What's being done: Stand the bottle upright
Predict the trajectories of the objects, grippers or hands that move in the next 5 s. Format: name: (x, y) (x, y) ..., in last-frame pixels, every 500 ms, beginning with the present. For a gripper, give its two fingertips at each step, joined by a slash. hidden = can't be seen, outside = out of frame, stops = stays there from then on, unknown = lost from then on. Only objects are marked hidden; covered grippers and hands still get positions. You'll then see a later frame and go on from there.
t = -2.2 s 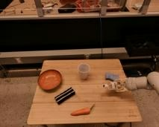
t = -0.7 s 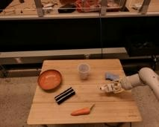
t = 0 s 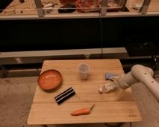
clear plastic bottle with white cap: (110, 87) (110, 87) (110, 87) (110, 87) (110, 88) (111, 88) (111, 87) (113, 87) (112, 89) (109, 90) (110, 91)
robot's right gripper: (115, 97)/(108, 82) (114, 96)/(105, 82) (112, 96)/(103, 83) (111, 97)/(102, 84) (110, 95)/(102, 85) (109, 94)/(103, 86) (109, 93)/(103, 86) (114, 92)/(107, 81) (117, 93)/(111, 80) (117, 94)/(112, 80) (118, 96)/(108, 80)

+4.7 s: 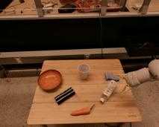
clear plastic bottle with white cap: (109, 91) (111, 92) (111, 92) (111, 92) (110, 92) (110, 92) (110, 92) (110, 91) (111, 89) (113, 86) (113, 85)
robot's right gripper: (118, 96)/(111, 79) (117, 96)/(106, 81) (117, 97)/(103, 86) (115, 101)/(99, 91) (114, 102)/(99, 93) (113, 100)/(102, 93) (112, 100)/(102, 94) (112, 99)/(103, 92) (115, 96)/(105, 87) (117, 91)/(112, 81) (116, 92)/(111, 82)

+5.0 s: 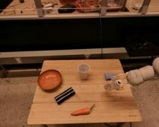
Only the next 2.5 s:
clear plastic bottle with white cap: (113, 85) (111, 88) (109, 90) stops
robot's right gripper: (116, 92)/(111, 82) (113, 93)/(108, 84) (112, 94)/(107, 84) (115, 98)/(106, 82) (115, 98)/(106, 82) (117, 97)/(108, 81)

